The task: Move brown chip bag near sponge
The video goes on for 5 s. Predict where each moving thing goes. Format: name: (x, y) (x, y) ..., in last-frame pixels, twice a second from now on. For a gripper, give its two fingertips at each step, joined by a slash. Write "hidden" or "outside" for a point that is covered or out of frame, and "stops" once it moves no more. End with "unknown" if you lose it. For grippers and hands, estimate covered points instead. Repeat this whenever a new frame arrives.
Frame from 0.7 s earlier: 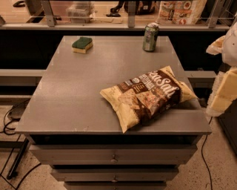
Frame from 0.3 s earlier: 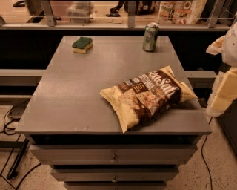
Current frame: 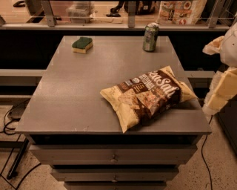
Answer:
brown chip bag: (147, 97) (147, 97) (147, 97) (147, 97) (147, 96) (146, 96) (146, 95) (145, 92) (140, 91) (138, 88) (138, 74)
robot gripper: (204, 50)/(207, 111) (191, 50)/(194, 107) (183, 51)/(182, 105) (176, 54)/(172, 103) (170, 60)/(166, 102) (165, 67)/(161, 101) (160, 73)/(156, 101) (158, 74)/(155, 87) (153, 69)/(152, 73) (150, 68)/(149, 72) (147, 55)/(147, 59)

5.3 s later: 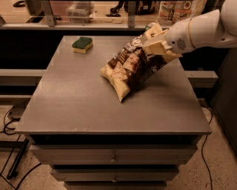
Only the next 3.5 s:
brown chip bag: (137, 61) (131, 61) (115, 59) (101, 57) (93, 56) (90, 57) stops
robot gripper: (144, 44)/(144, 49) (138, 43)/(138, 48) (122, 40)/(121, 44) (107, 37)/(107, 41) (98, 36)/(98, 40) (96, 38)/(96, 42) (94, 39)/(90, 48) (93, 40)/(84, 53)

